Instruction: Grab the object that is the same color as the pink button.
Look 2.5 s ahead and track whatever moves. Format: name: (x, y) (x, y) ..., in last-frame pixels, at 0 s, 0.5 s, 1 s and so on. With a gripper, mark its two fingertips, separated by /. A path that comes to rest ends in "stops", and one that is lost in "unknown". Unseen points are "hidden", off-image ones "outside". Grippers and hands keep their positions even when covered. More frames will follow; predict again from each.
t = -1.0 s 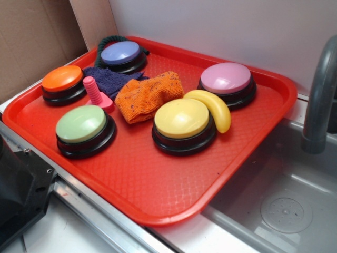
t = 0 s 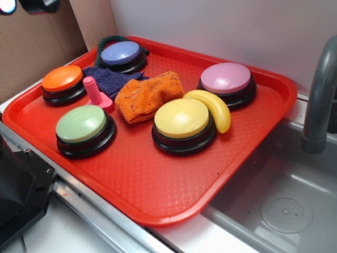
pink toy screw: (97, 96) (97, 96) (97, 96) (96, 95) (94, 92) (92, 90)
robot's right gripper: (17, 17)/(50, 14) (38, 49)/(79, 44) (61, 75)/(100, 71) (77, 91)/(114, 89) (86, 94)/(111, 93) (82, 82)/(102, 81)

